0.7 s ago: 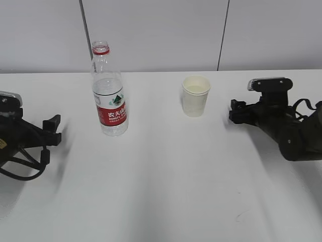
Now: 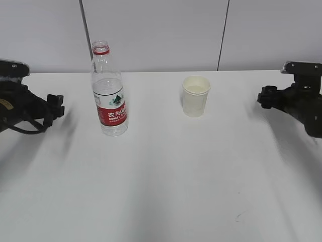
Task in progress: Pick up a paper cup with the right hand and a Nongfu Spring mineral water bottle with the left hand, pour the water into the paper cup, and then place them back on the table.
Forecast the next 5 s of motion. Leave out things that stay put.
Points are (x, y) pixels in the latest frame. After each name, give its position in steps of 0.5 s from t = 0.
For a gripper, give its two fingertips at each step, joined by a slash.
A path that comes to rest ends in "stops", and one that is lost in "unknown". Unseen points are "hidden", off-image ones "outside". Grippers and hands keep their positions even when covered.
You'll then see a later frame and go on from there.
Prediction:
robot's left gripper: (34, 94)/(58, 99) (31, 94)/(56, 97) (31, 85)/(56, 86) (24, 91)/(48, 92) (3, 66)/(29, 70) outside/(19, 53) outside/(3, 38) outside outside outside outside
robot's right gripper: (265, 93)/(292, 93) (257, 81)/(281, 83) (259, 82)/(283, 82) (270, 99)/(296, 98) (271, 58)/(297, 57) (278, 39)/(305, 39) (300, 24)/outside (321, 28)/outside outside outside outside

